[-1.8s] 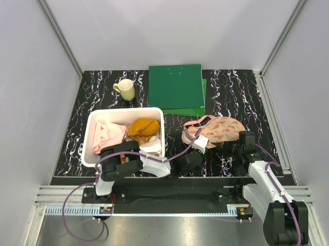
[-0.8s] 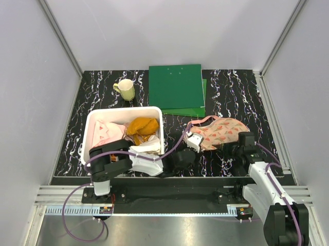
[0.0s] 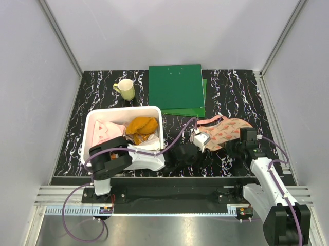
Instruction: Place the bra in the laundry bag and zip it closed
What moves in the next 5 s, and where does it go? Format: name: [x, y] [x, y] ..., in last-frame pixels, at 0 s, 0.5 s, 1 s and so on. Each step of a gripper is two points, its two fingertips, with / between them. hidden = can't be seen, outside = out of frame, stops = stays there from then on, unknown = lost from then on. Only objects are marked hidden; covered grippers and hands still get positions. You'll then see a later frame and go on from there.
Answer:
pink floral laundry bag: [222, 133] [223, 135] [223, 135] [223, 135] [222, 133] [220, 127] [223, 126] [225, 126] [224, 124] [226, 121] [228, 121]
robot's left gripper: [205, 156]/[212, 161] [207, 150]/[212, 153] [204, 149]/[212, 152] [210, 151]/[210, 151] [201, 152]/[201, 152] [208, 148]/[208, 148] [212, 151]/[212, 151] [208, 151]/[208, 151] [202, 145]/[202, 145] [200, 151]/[200, 151] [206, 146]/[212, 149]
robot's right gripper: [220, 145]/[220, 146] [218, 147]/[218, 147] [218, 147]/[218, 147] [218, 147]/[218, 147] [220, 146]/[220, 147] [221, 133]/[226, 141] [216, 143]/[219, 151] [219, 148]/[219, 148] [220, 144]/[220, 144] [223, 140]/[228, 148] [221, 144]/[225, 153]

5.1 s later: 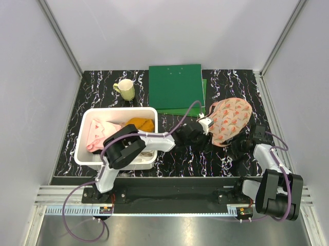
robot's left gripper: [207, 146]/[213, 149] [211, 144]/[213, 145] [210, 148]/[210, 148] [209, 143]/[217, 147] [212, 145]/[218, 147] [216, 142]/[220, 144] [213, 143]/[217, 144] [215, 143]/[216, 143] [214, 144]/[214, 144] [205, 136]/[205, 136] [206, 142]/[206, 142]
robot's right gripper: [221, 144]/[225, 153] [222, 143]/[225, 151] [222, 140]/[225, 150] [221, 140]/[223, 148] [221, 140]/[223, 147] [221, 140]/[223, 147] [221, 140]/[223, 147] [221, 140]/[223, 147] [222, 141]/[222, 142] [223, 143]/[223, 143] [225, 141]/[228, 147]

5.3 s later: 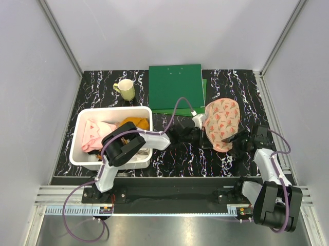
pink floral laundry bag: [222, 125] [218, 123] [216, 121] [218, 120] [216, 123] [216, 124] stops
robot's left gripper: [213, 147]/[213, 147] [210, 146]/[210, 146] [205, 141]/[205, 141] [215, 138]/[215, 138] [217, 146]/[217, 146] [197, 135]/[197, 135] [215, 143]/[219, 148] [224, 139]/[225, 142] [225, 143]/[226, 145] [218, 139]/[222, 146] [215, 146]/[221, 147]
robot's right gripper: [223, 141]/[227, 150] [224, 148]/[224, 148] [226, 140]/[230, 144] [224, 137]/[231, 152] [225, 147]/[225, 147] [230, 145]/[230, 145] [230, 144]/[230, 144] stops

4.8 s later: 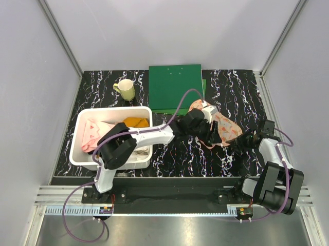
pink floral laundry bag: [213, 124] [213, 123] [213, 123] [213, 122] [213, 122] [213, 122] [214, 122] [215, 124] [215, 128] [218, 128] [219, 131]
robot's left gripper: [215, 139]/[221, 142] [220, 150]/[225, 150] [224, 146]/[228, 146] [222, 146]/[227, 145] [221, 145]/[223, 145] [218, 146]/[218, 146] [215, 141]/[215, 141] [223, 147]/[223, 147] [207, 142]/[207, 142] [208, 143]/[208, 143] [219, 145]/[219, 145]
robot's right gripper: [227, 143]/[227, 143] [227, 143]/[227, 143] [227, 143]/[227, 143] [227, 143]/[227, 143] [227, 142]/[227, 142] [227, 143]/[227, 143] [227, 135]/[234, 147] [226, 141]/[228, 145] [227, 145]/[227, 145] [229, 133]/[234, 143] [226, 138]/[230, 147]

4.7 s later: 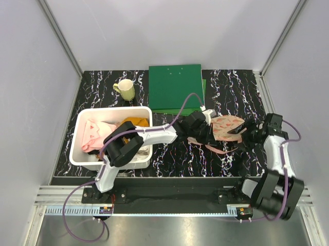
pink floral laundry bag: [217, 129] [221, 133] [223, 133] [222, 130] [216, 129] [217, 127] [220, 126] [225, 124] [230, 123] [227, 123] [225, 123]
robot's left gripper: [216, 143]/[216, 143] [221, 147]/[221, 147] [221, 149]/[221, 149] [202, 144]/[202, 144] [218, 151]/[218, 151] [218, 151]/[218, 151] [217, 151]/[217, 151] [207, 149]/[207, 149] [223, 147]/[223, 147] [222, 149]/[222, 149] [205, 142]/[205, 142]
robot's right gripper: [229, 132]/[235, 144] [225, 141]/[227, 147] [226, 143]/[226, 143] [227, 140]/[227, 140] [224, 131]/[231, 140] [221, 142]/[225, 147] [221, 146]/[221, 146] [226, 142]/[228, 146] [226, 140]/[229, 147] [227, 144]/[227, 144] [227, 145]/[227, 145]

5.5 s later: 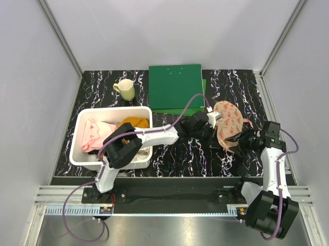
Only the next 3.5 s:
pink floral laundry bag: [228, 126] [228, 128] [227, 126] [226, 125] [224, 125] [223, 125] [221, 127] [221, 127]
robot's left gripper: [219, 146]/[219, 146] [222, 151]/[222, 151] [217, 142]/[217, 142] [220, 150]/[220, 150] [213, 148]/[213, 148] [211, 146]/[211, 146] [195, 131]/[202, 134] [161, 137]/[169, 140]
robot's right gripper: [226, 139]/[229, 147] [226, 142]/[229, 149] [225, 139]/[228, 150] [224, 144]/[225, 151] [225, 148]/[225, 148] [225, 148]/[225, 148] [229, 130]/[237, 138] [184, 130]/[201, 132]

